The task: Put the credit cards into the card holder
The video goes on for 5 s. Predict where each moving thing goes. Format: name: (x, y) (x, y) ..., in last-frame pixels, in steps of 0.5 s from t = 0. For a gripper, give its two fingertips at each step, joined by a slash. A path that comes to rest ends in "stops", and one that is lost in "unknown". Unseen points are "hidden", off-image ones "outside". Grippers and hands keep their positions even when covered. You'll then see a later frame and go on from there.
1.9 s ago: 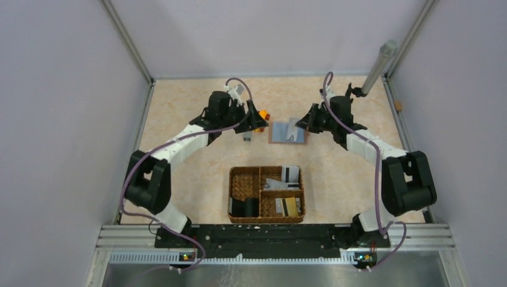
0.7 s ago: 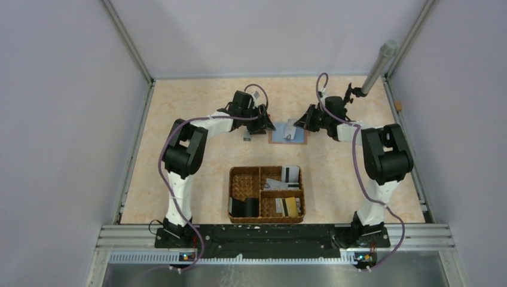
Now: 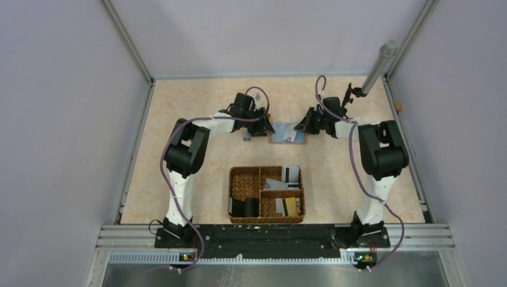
robot's left gripper: (268, 134)/(275, 132) (270, 135)/(275, 133) (270, 134)/(274, 133) (270, 134)/(274, 133) (270, 134)/(274, 133) (271, 134)/(274, 132) (271, 134)/(275, 132) (259, 118)/(274, 116) (219, 154)/(238, 150) (211, 167)/(229, 161) (211, 166)/(229, 160)
robot's right gripper: (296, 129)/(296, 129) (292, 129)/(292, 129) (292, 131)/(292, 131) (289, 130)/(289, 130) (282, 128)/(285, 129) (284, 130)/(289, 131) (280, 131)/(286, 132) (287, 115)/(300, 115) (251, 167)/(265, 165) (228, 199)/(245, 197) (222, 204)/(238, 202)

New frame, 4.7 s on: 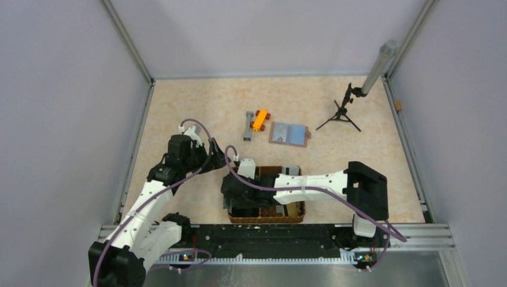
black credit card: (238, 208) (238, 208) hidden hidden hidden hidden hidden hidden (253, 182) (263, 164) (259, 180)
robot's left gripper: (211, 165)/(229, 160) (211, 165)/(229, 160) (210, 165)/(228, 159) (211, 166)/(229, 160) (211, 165)/(229, 160) (211, 165)/(229, 160) (210, 165)/(228, 160) (209, 166)/(227, 160) (206, 162)/(224, 156) (214, 150)/(230, 152) (248, 177)/(253, 186)
robot's right gripper: (225, 202)/(243, 200) (222, 204)/(237, 203) (225, 205)/(232, 204) (225, 204)/(229, 203) (229, 202)/(229, 202) (233, 200)/(233, 200) (242, 198)/(242, 198) (242, 200)/(242, 200) (247, 194)/(247, 194) (266, 158)/(266, 158) (259, 173)/(259, 173)

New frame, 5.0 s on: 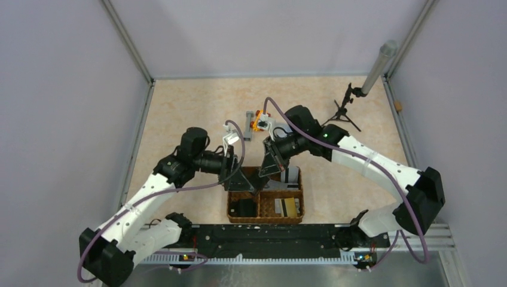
black credit card: (258, 182) (258, 189) (269, 151) (280, 131) (285, 129) (286, 131) stops
robot's left gripper: (249, 178)/(254, 188) (256, 186)/(256, 186) (268, 152)/(268, 152) (282, 125)/(282, 125) (284, 127)/(284, 127) stops
robot's right gripper: (259, 174)/(259, 174) (259, 178)/(259, 178) (282, 135)/(293, 134) (300, 129)/(316, 130) (311, 131)/(314, 131) stops

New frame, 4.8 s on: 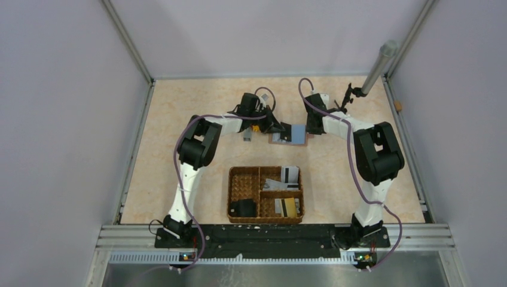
silver credit card: (280, 132) (282, 133) (283, 134) (281, 134) (277, 135) (273, 135) stops
brown card holder with blue sleeves: (289, 134) (290, 135) (290, 135) (289, 135) (285, 135) (281, 135) stops
robot's left gripper: (285, 130)/(285, 130) (287, 131)/(287, 131) (290, 131)/(290, 131) (289, 133)/(290, 132) (285, 133)/(293, 130) (278, 133)/(289, 130) (274, 133)/(288, 129) (270, 133)/(284, 130) (267, 133)/(282, 131) (273, 134)/(284, 132) (278, 137)/(289, 135)

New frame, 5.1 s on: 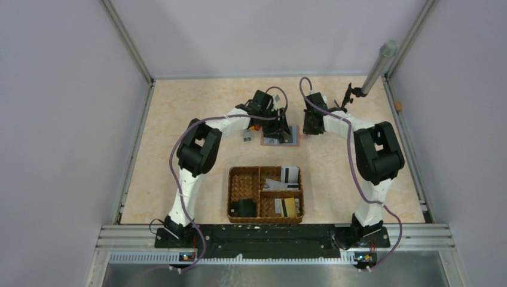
robot's left gripper: (280, 138)/(291, 135) (286, 136)/(297, 133) (280, 134)/(294, 131) (262, 128)/(273, 126) (262, 137)/(272, 135) (262, 138)/(272, 136) (263, 138)/(272, 136) (264, 137)/(273, 136) (265, 137)/(274, 135) (260, 137)/(271, 134) (252, 121)/(267, 119)
robot's right gripper: (308, 133)/(309, 133) (308, 133)/(308, 133) (305, 132)/(314, 133) (296, 125)/(301, 125) (295, 135)/(301, 136) (295, 137)/(298, 137) (293, 135)/(295, 135) (288, 128)/(290, 128) (282, 129)/(283, 129) (293, 131)/(295, 131) (296, 127)/(311, 126)

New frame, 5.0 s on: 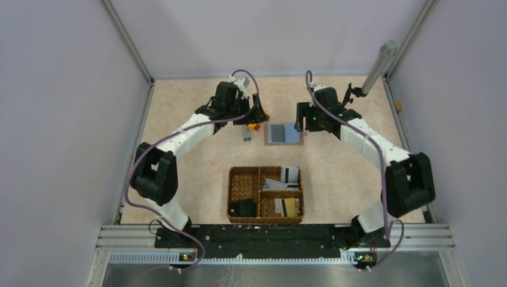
silver card with black stripe: (291, 174) (291, 174) (291, 174) (291, 172) (290, 170) (290, 163) (281, 159) (274, 161) (269, 164) (273, 144) (282, 115)
robot's left gripper: (251, 120)/(267, 119) (226, 160)/(245, 158) (223, 181)/(240, 179) (224, 185)/(240, 184) (223, 185)/(239, 183) (221, 178)/(238, 178) (231, 161)/(246, 164) (260, 167)/(266, 173) (268, 166)/(268, 166) (271, 149)/(272, 149) (260, 119)/(273, 116)
robot's right gripper: (296, 127)/(311, 126) (287, 169)/(300, 160) (287, 174)/(300, 164) (292, 172)/(303, 162) (293, 166)/(297, 163) (293, 162)/(293, 162) (283, 157)/(283, 157) (272, 166)/(272, 166) (274, 154)/(281, 148) (272, 143)/(272, 143) (285, 111)/(285, 111)

